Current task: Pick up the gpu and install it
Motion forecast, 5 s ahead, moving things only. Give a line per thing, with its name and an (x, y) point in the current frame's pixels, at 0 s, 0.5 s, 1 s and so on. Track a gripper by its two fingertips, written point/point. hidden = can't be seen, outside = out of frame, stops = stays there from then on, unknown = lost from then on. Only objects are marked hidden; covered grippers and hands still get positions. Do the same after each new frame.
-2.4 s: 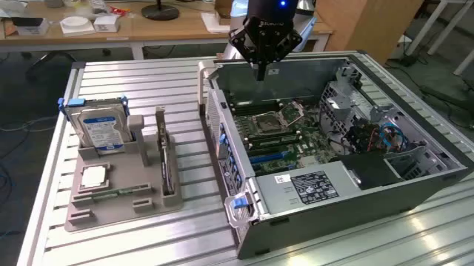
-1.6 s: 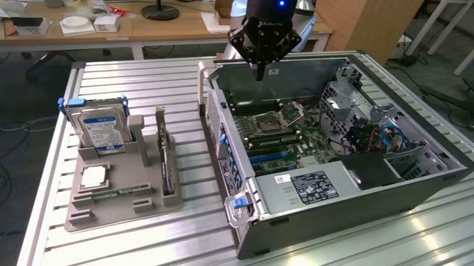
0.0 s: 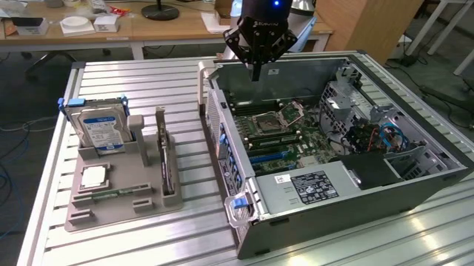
gripper: (253, 80)/(253, 80) (252, 80)/(252, 80) (251, 80)/(251, 80) (250, 81)/(250, 81) (248, 81)/(248, 81) (247, 81)/(247, 81) (245, 81)/(245, 81) (243, 81)/(243, 81) (241, 81)/(241, 81) (238, 82)/(238, 82) (237, 82)/(237, 82)

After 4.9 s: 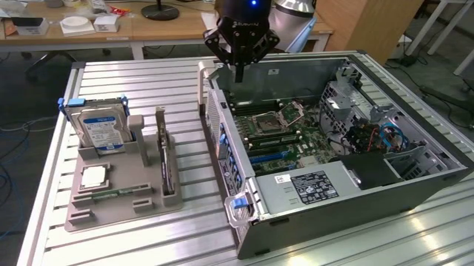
gripper: (237, 82)/(237, 82) (235, 82)/(235, 82) (232, 82)/(232, 82) (230, 83)/(230, 83) (227, 83)/(227, 83) (225, 83)/(225, 83) (223, 83)/(223, 83) (221, 84)/(221, 84) (219, 84)/(219, 84) (217, 84)/(217, 84) (215, 84)/(215, 84)

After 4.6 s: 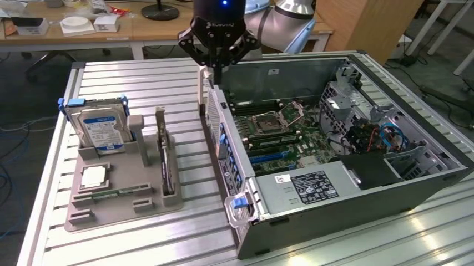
gripper: (216, 84)/(216, 84) (214, 85)/(214, 85) (212, 85)/(212, 85) (210, 85)/(210, 85) (207, 86)/(207, 86) (205, 86)/(204, 86) (202, 86)/(202, 86) (200, 87)/(200, 87) (198, 87)/(198, 87) (195, 87)/(195, 87) (193, 88)/(193, 88)

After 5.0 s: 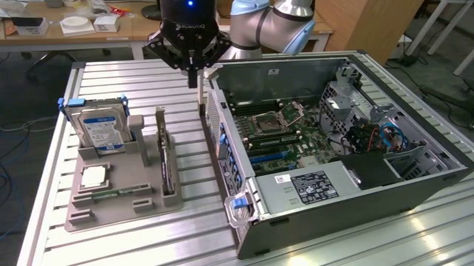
gripper: (193, 88)/(193, 88) (191, 88)/(191, 88) (188, 89)/(188, 89) (186, 89)/(186, 89) (184, 89)/(184, 89) (181, 90)/(181, 90) (178, 90)/(178, 90) (176, 90)/(175, 90) (173, 91)/(173, 91) (171, 91)/(170, 91) (167, 91)/(167, 91)

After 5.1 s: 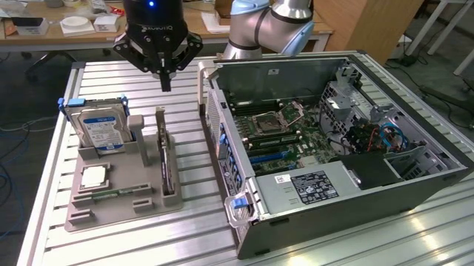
gripper: (167, 91)/(167, 91) (165, 92)/(164, 92) (162, 92)/(162, 92) (159, 93)/(159, 93) (157, 93)/(157, 93) (154, 93)/(154, 93) (151, 94)/(151, 94) (149, 94)/(149, 94) stops

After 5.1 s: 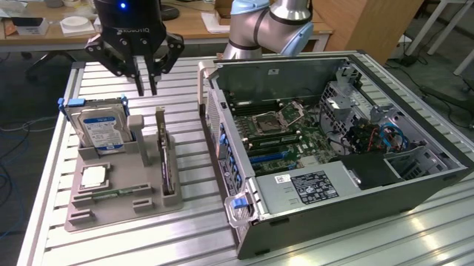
gripper: (151, 95)/(146, 96) (159, 95)/(138, 97) (164, 95)/(133, 97) (163, 94)/(133, 98) (163, 94)/(133, 99) (163, 95)/(133, 101) (163, 96)/(133, 102) stops

